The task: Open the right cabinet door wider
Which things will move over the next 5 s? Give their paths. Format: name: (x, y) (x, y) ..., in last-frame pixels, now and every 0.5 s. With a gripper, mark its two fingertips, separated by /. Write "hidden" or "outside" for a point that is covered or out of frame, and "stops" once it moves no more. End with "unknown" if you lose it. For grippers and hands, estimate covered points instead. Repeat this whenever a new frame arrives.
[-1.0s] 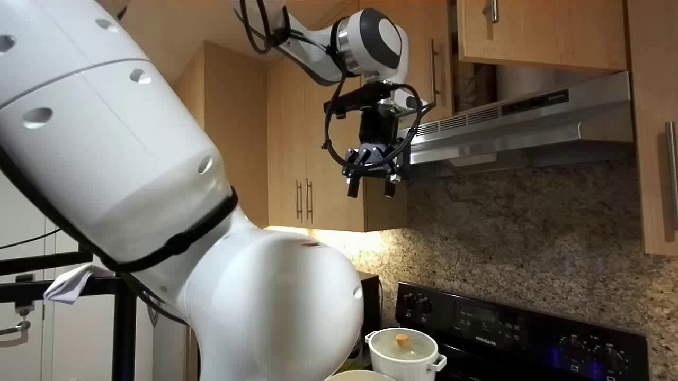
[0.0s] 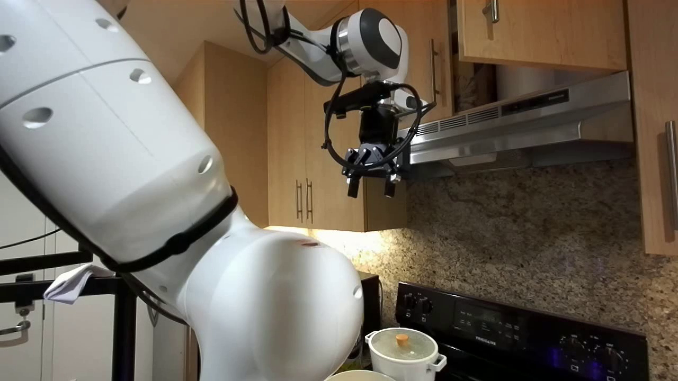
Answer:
light wooden cabinet door with metal handle: (542, 31) (542, 31) (542, 31) (542, 31) (543, 31) (549, 29) (561, 28) (591, 24) (603, 23) (590, 23) (582, 24)
gripper: (388, 196)/(355, 198) (387, 195)/(354, 197) (373, 169)/(332, 174) (379, 108)/(334, 119) (430, 10)/(386, 28) outside outside outside outside outside outside

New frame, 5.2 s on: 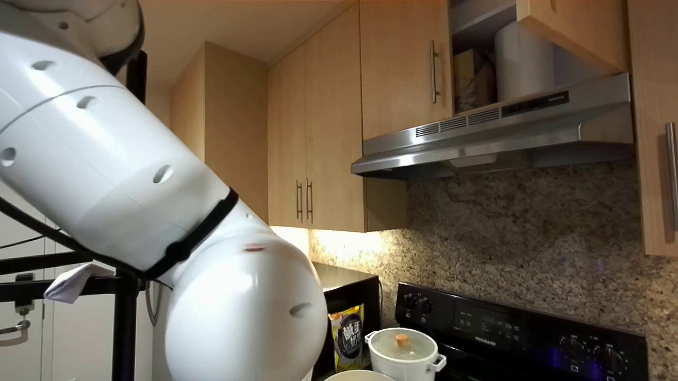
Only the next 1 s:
gripper: outside outside/(344, 19) (383, 94)/(370, 109)

